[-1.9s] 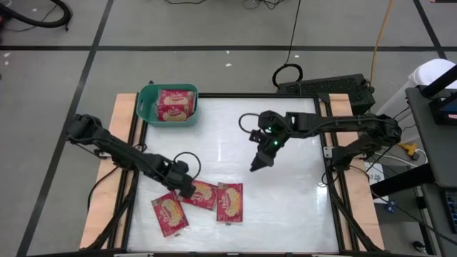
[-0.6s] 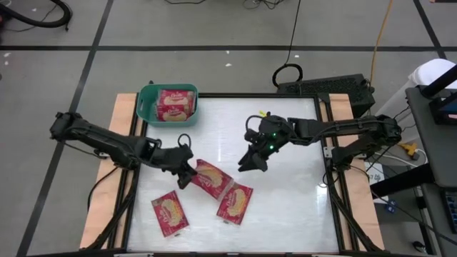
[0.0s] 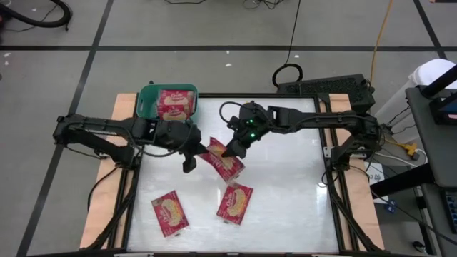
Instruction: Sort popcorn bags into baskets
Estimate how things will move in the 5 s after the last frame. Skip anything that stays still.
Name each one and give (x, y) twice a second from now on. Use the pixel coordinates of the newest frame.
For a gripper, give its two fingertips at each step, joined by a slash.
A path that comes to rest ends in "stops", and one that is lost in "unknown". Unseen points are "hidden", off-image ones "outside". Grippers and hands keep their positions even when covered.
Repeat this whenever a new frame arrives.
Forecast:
red popcorn bag: (222, 161) (223, 147) (224, 122) (230, 88) (241, 59) (243, 51) (238, 55) (226, 73) (216, 98) (218, 109) (222, 107)
robot's left gripper: (208, 151)/(209, 151) (210, 139)/(211, 140) (200, 108)/(207, 116) (211, 87)/(218, 92) (222, 73)/(230, 75) (229, 63)/(233, 64) (230, 59)/(230, 59) (210, 70)/(211, 70) (206, 97)/(206, 97) (208, 104)/(208, 104) (211, 106)/(211, 106)
robot's right gripper: (222, 156)/(224, 151) (217, 142)/(218, 142) (221, 120)/(221, 119) (228, 79)/(228, 79) (246, 40)/(246, 40) (245, 46)/(245, 46) (241, 49)/(241, 49) (239, 75)/(240, 76) (240, 90)/(241, 90) (236, 100)/(235, 99) (233, 103)/(233, 103)

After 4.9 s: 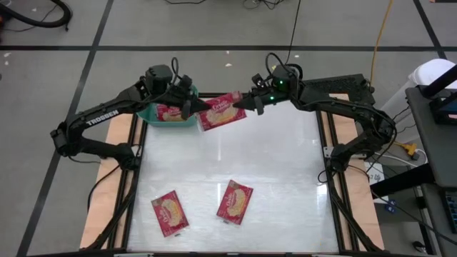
red popcorn bag: (221, 111) (227, 91) (232, 71) (230, 69) (227, 72) (226, 74) (206, 82) (182, 89) (170, 92) (171, 94) (175, 95)
robot's left gripper: (211, 107)/(211, 108) (206, 92)/(210, 94) (214, 99)/(221, 99) (229, 103)/(232, 102) (233, 91)/(237, 91) (233, 82)/(235, 82) (214, 90)/(214, 89) (191, 94)/(191, 94) (175, 95)/(175, 94) (183, 99)/(183, 99) (182, 97)/(183, 97)
robot's right gripper: (233, 105)/(233, 104) (240, 82)/(240, 82) (246, 67)/(246, 67) (244, 67)/(244, 67) (241, 71)/(241, 71) (240, 72)/(240, 72) (243, 75)/(244, 75) (247, 72)/(248, 73) (250, 69)/(250, 70) stops

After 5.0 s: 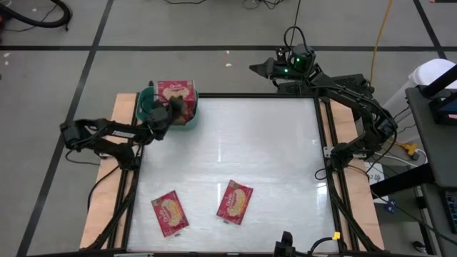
red popcorn bag: (175, 95) (173, 100) (175, 104) stops
robot's left gripper: (182, 97)/(183, 97) (179, 100)/(179, 100) (179, 107)/(180, 103) (190, 111)/(189, 104) (194, 122)/(194, 120) (197, 153)/(198, 155) (207, 176)/(208, 180) (209, 185)/(210, 187) (209, 187)/(211, 189) (210, 186)/(211, 188) (211, 181)/(213, 184)
robot's right gripper: (250, 67)/(251, 68) (250, 66)/(251, 68) (249, 67)/(250, 68) (249, 66)/(250, 68) (249, 66)/(250, 68) (240, 97)/(241, 97) (241, 158)/(241, 155) (241, 177)/(239, 168) (234, 182)/(232, 174) (232, 190)/(229, 183) (231, 185)/(231, 185)

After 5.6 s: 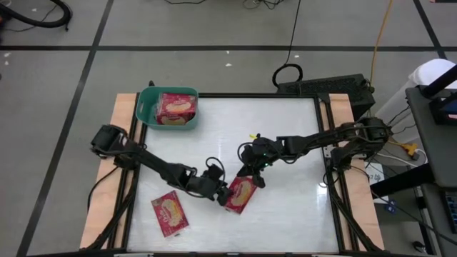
red popcorn bag: (240, 193) (241, 189) (242, 172) (234, 154) (232, 143) (247, 129) (255, 114) (263, 98) (271, 83) (269, 90) (264, 95)
robot's left gripper: (227, 185)/(235, 193) (240, 185)/(241, 186) (239, 166)/(239, 166) (231, 146)/(231, 147) (231, 138)/(231, 139) (232, 115)/(233, 120) (231, 87)/(236, 93) (249, 85)/(253, 89) (265, 101)/(267, 104) (263, 98)/(267, 100) (266, 101)/(267, 101)
robot's right gripper: (237, 176)/(237, 176) (238, 174)/(238, 174) (255, 149)/(255, 147) (255, 142)/(255, 137) (236, 142)/(236, 139) (250, 131)/(251, 131) (271, 88)/(271, 88) (279, 81)/(279, 81) (274, 86)/(274, 86) (272, 93)/(272, 93) (270, 98)/(270, 98)

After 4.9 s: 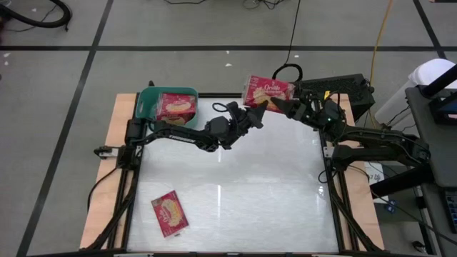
red popcorn bag: (268, 95) (247, 95) (212, 96) (180, 93) (171, 96) (174, 101) stops
robot's left gripper: (266, 101)/(267, 101) (257, 100)/(257, 100) (212, 101)/(212, 100) (176, 97)/(176, 96) (173, 100)/(173, 99) (173, 101)/(174, 99) (176, 98)/(174, 92) (192, 108)/(193, 107) (192, 169)/(194, 169) (192, 199)/(195, 200) (180, 211)/(185, 211)
robot's right gripper: (271, 98)/(271, 98) (269, 102)/(269, 102) (279, 96)/(279, 96) (279, 93)/(279, 93) (280, 91)/(281, 91) (281, 90)/(281, 91) (281, 90)/(281, 91) (280, 91)/(280, 92) (276, 106)/(275, 105) (280, 124)/(277, 123) (280, 131)/(277, 129)

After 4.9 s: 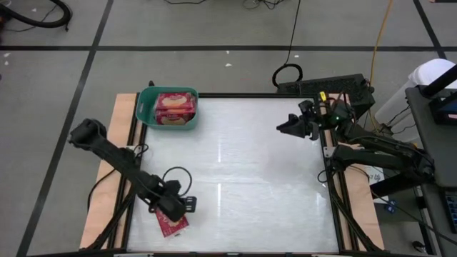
red popcorn bag: (170, 213) (170, 213) (177, 208) (186, 195) (186, 195) (187, 195) (194, 190) (201, 174) (202, 168) (203, 166) (206, 165)
robot's left gripper: (181, 211)/(185, 211) (169, 204)/(174, 205) (173, 200)/(177, 201) (188, 180)/(192, 182) (171, 195)/(179, 204) (169, 206)/(174, 214) (173, 193)/(173, 193) (183, 172)/(183, 172) (190, 162)/(190, 162) (196, 159)/(196, 159) (197, 156)/(197, 156)
robot's right gripper: (281, 129)/(277, 128) (281, 133)/(277, 131) (280, 134)/(276, 132) (278, 133)/(275, 132) (274, 120)/(274, 120) (272, 123)/(271, 123) (265, 128)/(265, 129) (241, 155)/(242, 151) (225, 158)/(226, 151) (214, 157)/(212, 153) (214, 156)/(212, 152)

